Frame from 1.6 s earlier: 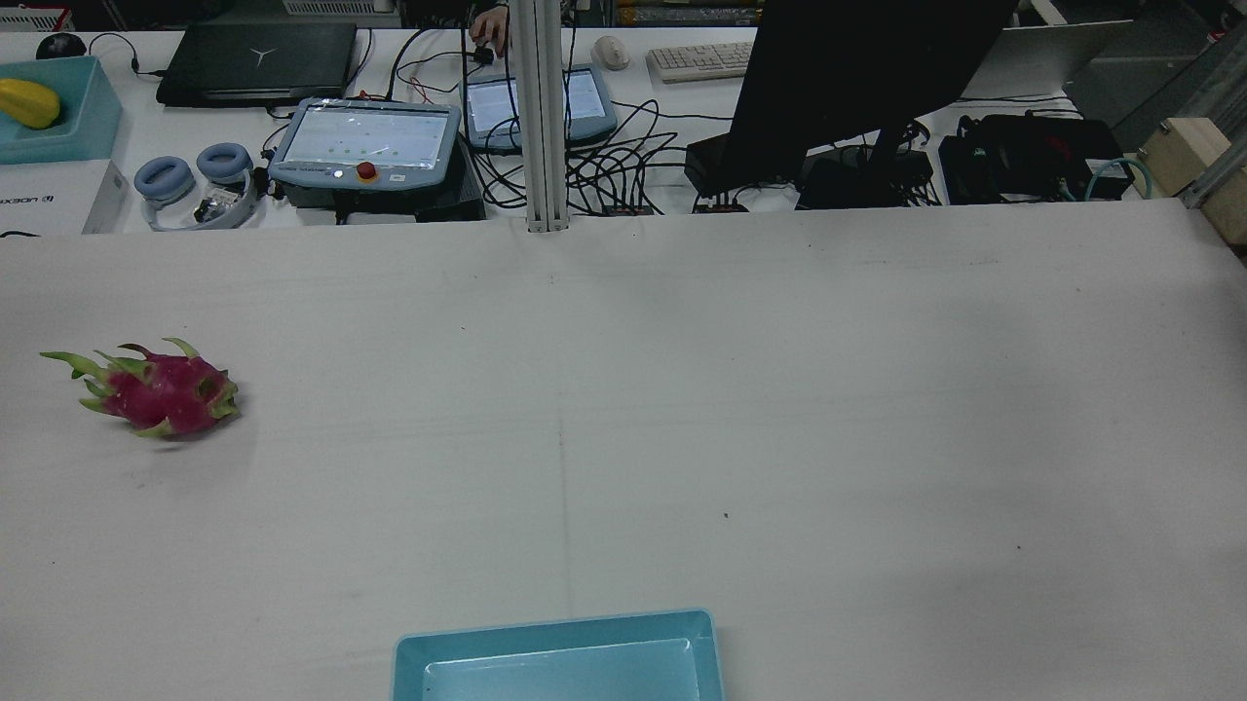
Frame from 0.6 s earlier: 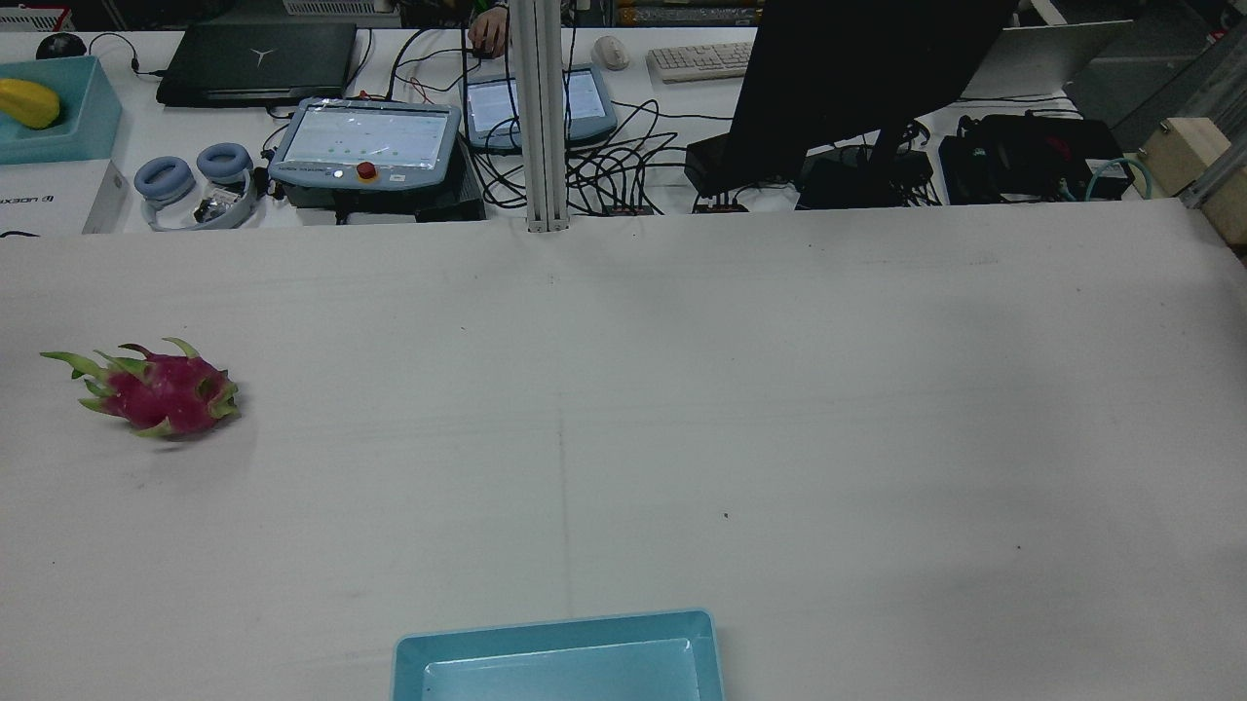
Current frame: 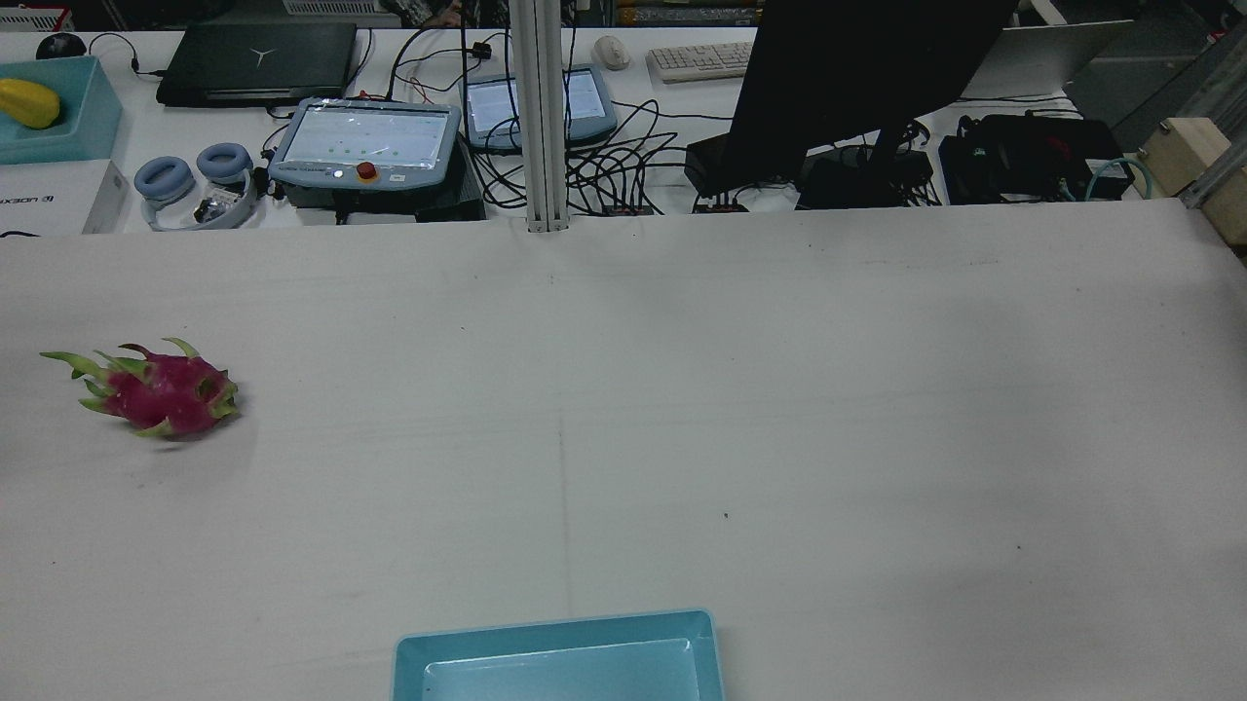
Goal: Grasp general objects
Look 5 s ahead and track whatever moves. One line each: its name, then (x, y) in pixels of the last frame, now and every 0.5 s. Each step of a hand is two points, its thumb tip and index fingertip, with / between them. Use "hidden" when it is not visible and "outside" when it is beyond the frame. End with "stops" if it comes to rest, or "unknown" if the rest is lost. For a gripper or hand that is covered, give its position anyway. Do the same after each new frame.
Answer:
white five-fingered robot hand: outside outside (0, 204)/(54, 115) (0, 241)/(69, 152) (0, 301)/(92, 212) (0, 361)/(115, 273) (64, 394)/(125, 288) (100, 435)/(230, 312) (148, 457)/(263, 311) (138, 457)/(255, 330) (137, 461)/(249, 340)

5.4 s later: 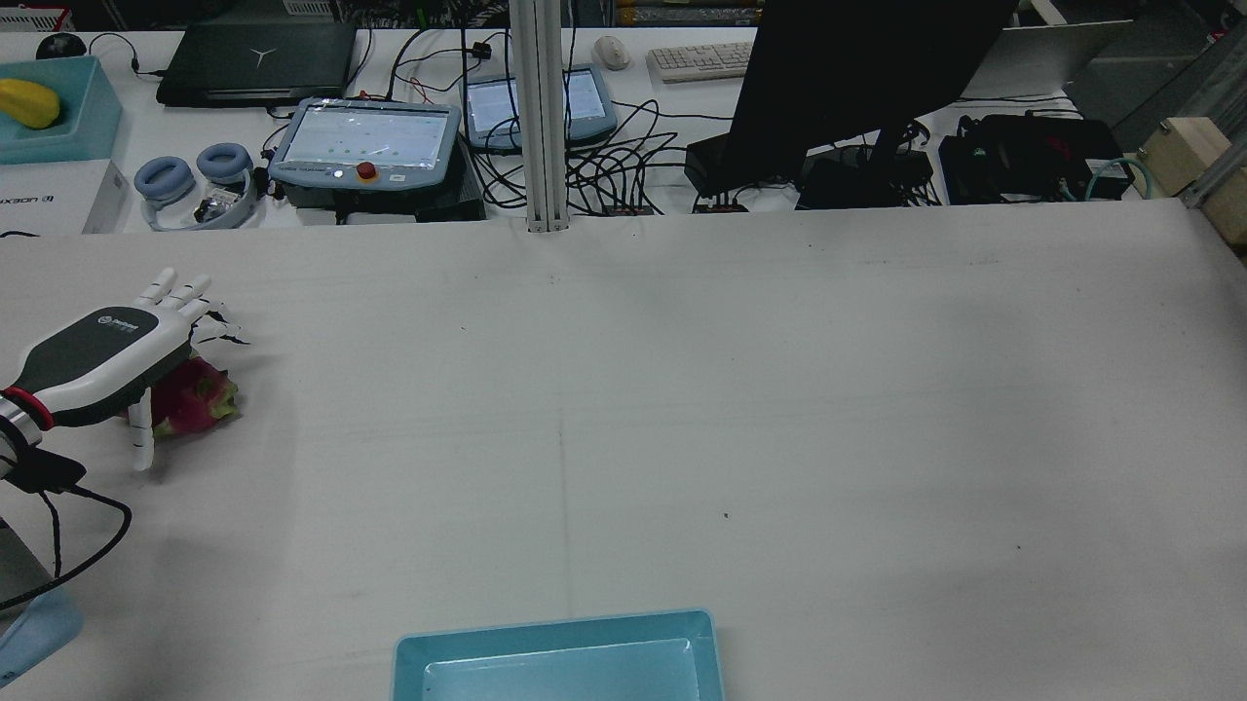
pink dragon fruit: (166, 391) (165, 393) (162, 397) (162, 397) (158, 399) (155, 399) (155, 398) (177, 395) (220, 399) (278, 426) (332, 479)
white five-fingered robot hand: (142, 467)/(247, 343) (122, 464)/(235, 357) (118, 436)/(219, 373) (117, 432)/(216, 376) (111, 432)/(211, 376) (103, 431)/(206, 376) (95, 428)/(205, 373) (100, 430)/(224, 371) (131, 436)/(268, 374) (185, 458)/(332, 403) (242, 499)/(397, 459)

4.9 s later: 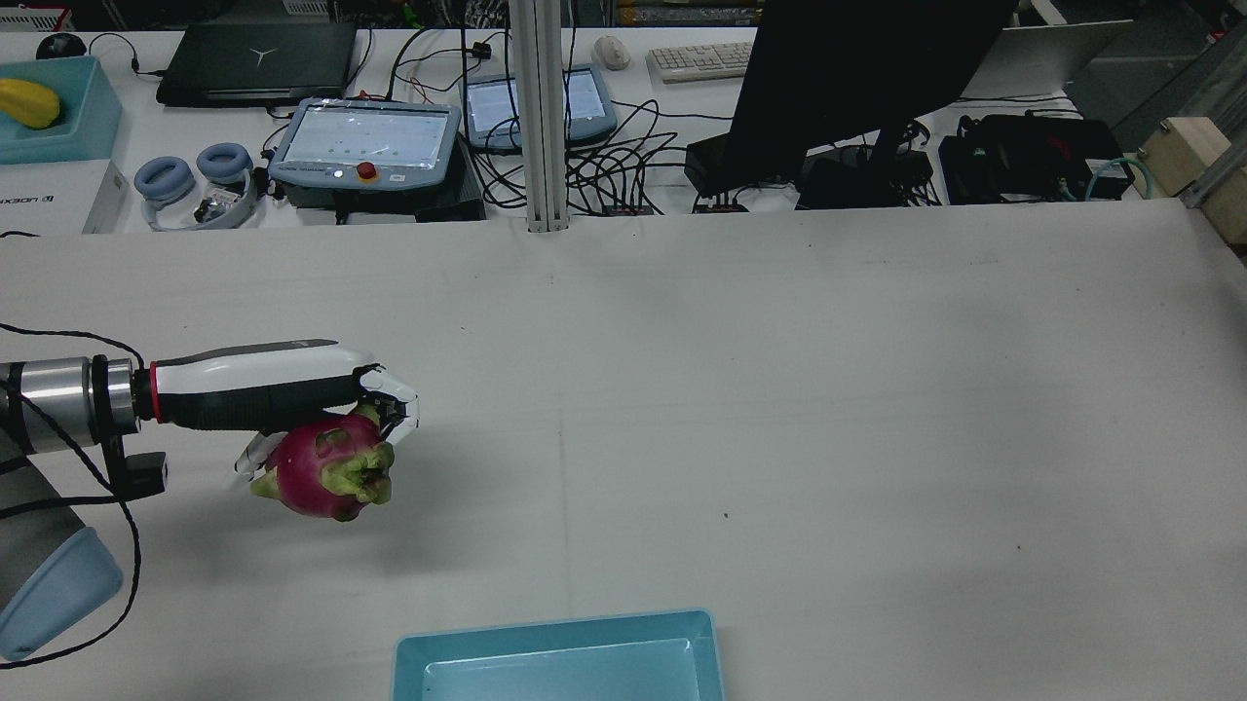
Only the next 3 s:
pink dragon fruit: (323, 463) (367, 542) (501, 680) hidden hidden hidden hidden
white five-fingered robot hand: (236, 485)/(388, 442) (269, 556)/(437, 526) (389, 699)/(580, 688) (421, 699)/(617, 695) (447, 699)/(653, 699) (452, 699)/(681, 699) (465, 699)/(706, 699)

